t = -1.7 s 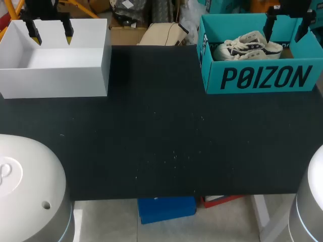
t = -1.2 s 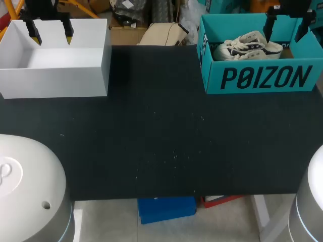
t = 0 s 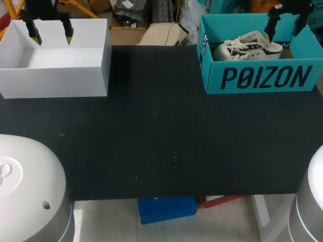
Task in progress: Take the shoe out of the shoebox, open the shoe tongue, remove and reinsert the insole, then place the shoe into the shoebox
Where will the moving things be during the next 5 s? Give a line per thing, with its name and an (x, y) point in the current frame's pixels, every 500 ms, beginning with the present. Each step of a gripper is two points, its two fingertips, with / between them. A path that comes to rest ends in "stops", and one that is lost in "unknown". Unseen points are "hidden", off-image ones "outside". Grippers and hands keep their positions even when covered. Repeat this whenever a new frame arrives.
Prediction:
black and white canvas shoe: (249, 56) (249, 56) (249, 56) (249, 56) (249, 56) (249, 56) (249, 56) (257, 48) (265, 40) (248, 52) (214, 77)
white insole with blue underside: (253, 58) (253, 58) (253, 58) (253, 58) (253, 58) (253, 58) (253, 58) (261, 50) (268, 43) (251, 55) (218, 80)
robot's right gripper: (269, 41)/(292, 36) (270, 45)/(284, 32) (270, 46)/(272, 28) (258, 45)/(257, 35) (257, 49)/(257, 42) (254, 60)/(254, 54) (251, 67)/(251, 63) (255, 58)/(255, 58) (269, 35)/(269, 35) (259, 28)/(259, 28) (219, 59)/(219, 58)

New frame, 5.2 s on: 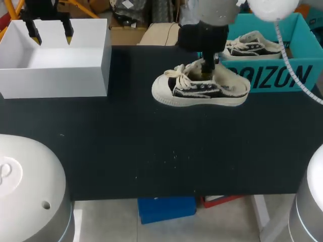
black and white canvas shoe: (201, 87) (176, 109) (156, 128) (153, 135) stops
white insole with blue underside: (204, 90) (180, 112) (159, 131) (156, 137) stops
robot's right gripper: (203, 78)/(203, 78) (173, 109)/(173, 109) (158, 119)/(158, 118) (155, 123)/(155, 116) (156, 112)/(155, 104) (166, 109)/(163, 94) (171, 115)/(167, 93) (172, 116)/(168, 93) (179, 120)/(176, 98) (182, 131)/(181, 110) (185, 140)/(183, 120)

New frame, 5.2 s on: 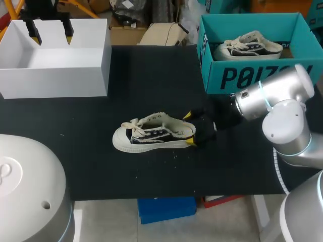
robot's left gripper: (41, 43)/(67, 43) (41, 43)/(67, 43) (41, 43)/(67, 43) (61, 43)/(88, 44) (89, 62)/(117, 62) (89, 65)/(118, 65) (107, 86)/(135, 86) (125, 106)/(153, 108) (140, 114)/(166, 118) (145, 122)/(169, 129) (148, 126)/(162, 132)
robot's right gripper: (185, 142)/(183, 123) (180, 145)/(179, 126) (178, 146)/(176, 130) stops

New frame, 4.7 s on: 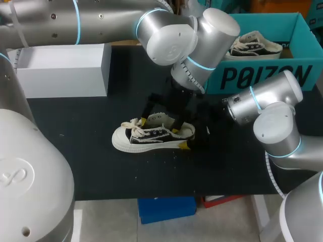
robot's left gripper: (144, 123)/(167, 132) (151, 126)/(159, 130) (156, 123)/(157, 123) (153, 112)/(153, 112) (137, 114)/(138, 114) (119, 119)/(128, 121) (98, 119)/(124, 124) (89, 130)/(115, 133) (90, 129)/(116, 133) (111, 101)/(131, 108) (139, 100)/(140, 100)

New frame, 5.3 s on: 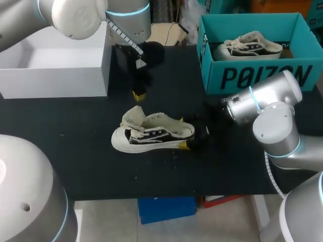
robot's left gripper: (141, 100)/(141, 100) (149, 104)/(149, 104) (151, 107)/(151, 107) (157, 114)/(157, 114) (154, 115)/(154, 115) (162, 120)/(162, 120) (162, 126)/(162, 126) (165, 135)/(165, 135) (169, 143)/(169, 143) stops

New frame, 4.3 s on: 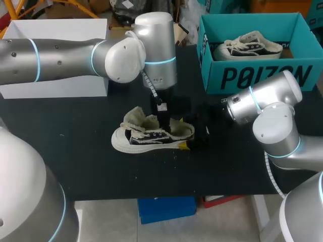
robot's left gripper: (169, 144)/(169, 144) (169, 143)/(169, 143) (167, 144)/(167, 144) (167, 146)/(167, 146) (166, 144)/(167, 146) (161, 140)/(162, 146) (157, 138)/(157, 145) (157, 135)/(157, 141) (154, 132)/(154, 137) (155, 137)/(155, 138) (157, 142)/(157, 142)

